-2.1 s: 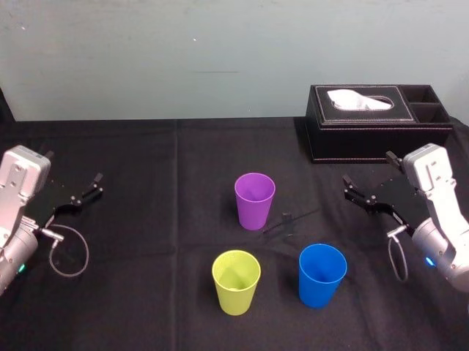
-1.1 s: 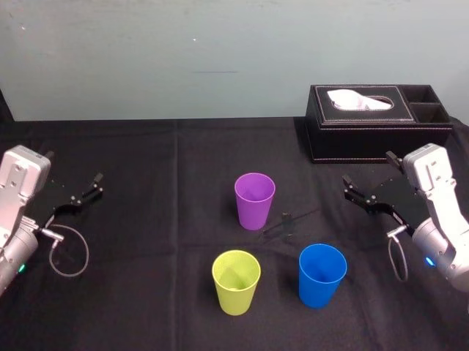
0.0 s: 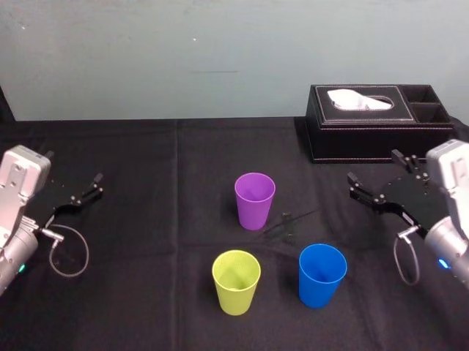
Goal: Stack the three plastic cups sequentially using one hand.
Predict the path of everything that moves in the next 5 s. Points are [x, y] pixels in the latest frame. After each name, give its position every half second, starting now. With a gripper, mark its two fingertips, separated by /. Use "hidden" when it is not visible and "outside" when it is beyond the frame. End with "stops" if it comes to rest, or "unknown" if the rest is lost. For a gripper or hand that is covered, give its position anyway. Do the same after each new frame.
robot's right gripper: [348, 172]/[388, 151] [365, 184]/[405, 162] [371, 217]/[407, 185] [364, 265]/[392, 225] [346, 295]/[370, 255] [335, 302]/[358, 265] [328, 301]/[350, 266] [321, 297]/[343, 262] [311, 292]/[333, 256] [299, 288]/[322, 252] [296, 283]/[319, 248]

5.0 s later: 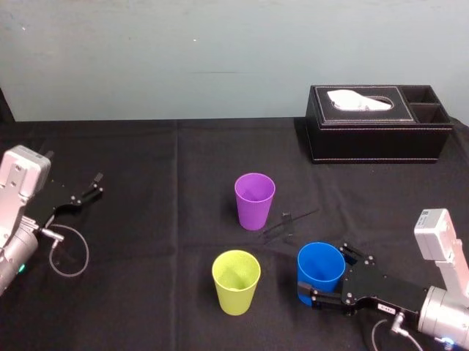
blue plastic cup: [320, 273] [320, 273] [321, 270] [326, 248] [324, 198] [296, 175] [272, 166] [265, 164] [261, 165] [260, 168] [258, 171]
robot's right gripper: [296, 283]/[319, 248] [298, 278]/[316, 252] [299, 278]/[316, 252] [305, 253]/[324, 228] [303, 196]/[323, 173] [270, 170]/[292, 147] [249, 166]/[271, 144] [244, 165]/[265, 143] [240, 166]/[261, 144] [239, 166]/[260, 145] [238, 170]/[259, 149]

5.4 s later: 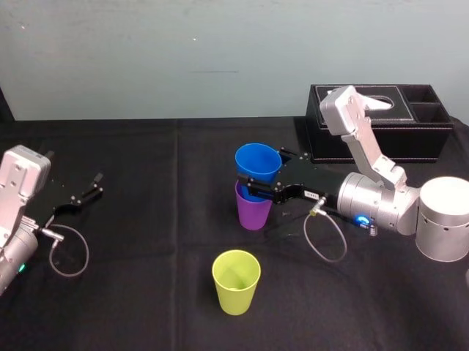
blue plastic cup: [257, 173] [258, 177] [256, 185] [254, 196] stops
robot's right gripper: [237, 173]/[258, 153] [238, 178]/[259, 158] [238, 178]/[259, 157] [235, 182]/[263, 154] [235, 182]/[263, 154] [261, 191]/[288, 160] [286, 247]/[308, 209] [278, 291]/[296, 248] [264, 305]/[280, 261] [253, 307]/[270, 263] [246, 306]/[262, 262]

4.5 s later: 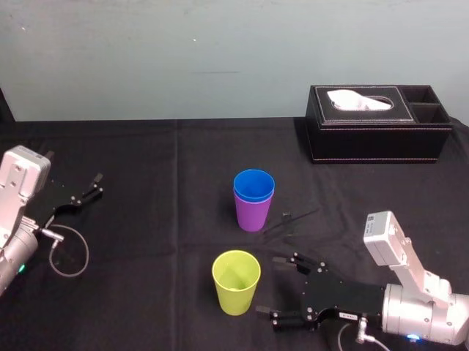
lime green plastic cup: [236, 281] [236, 281] [236, 281] [236, 281] [236, 281] [237, 279] [238, 275] [241, 268] [256, 230] [267, 187] [269, 162]
robot's right gripper: [253, 307]/[270, 263] [246, 306]/[262, 262] [236, 302]/[252, 260] [226, 299]/[242, 257] [220, 297]/[237, 255] [221, 293]/[235, 259] [222, 291]/[234, 260] [226, 280]/[239, 249] [240, 244]/[256, 213] [248, 193]/[268, 165] [252, 165]/[272, 141]

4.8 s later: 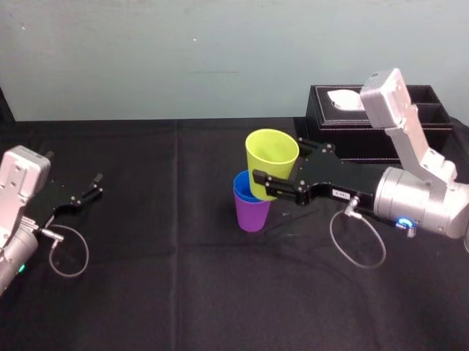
lime green plastic cup: [270, 163] [266, 161] [262, 160] [259, 162] [256, 166] [254, 169] [254, 179] [254, 192] stops
robot's right gripper: [252, 170]/[272, 145] [250, 165]/[271, 142] [244, 166]/[264, 143] [240, 167]/[260, 145] [239, 171]/[259, 150] [237, 176]/[257, 155] [236, 179]/[259, 153] [234, 180]/[262, 151] [266, 158]/[297, 133] [319, 162]/[352, 140] [334, 178]/[366, 157]

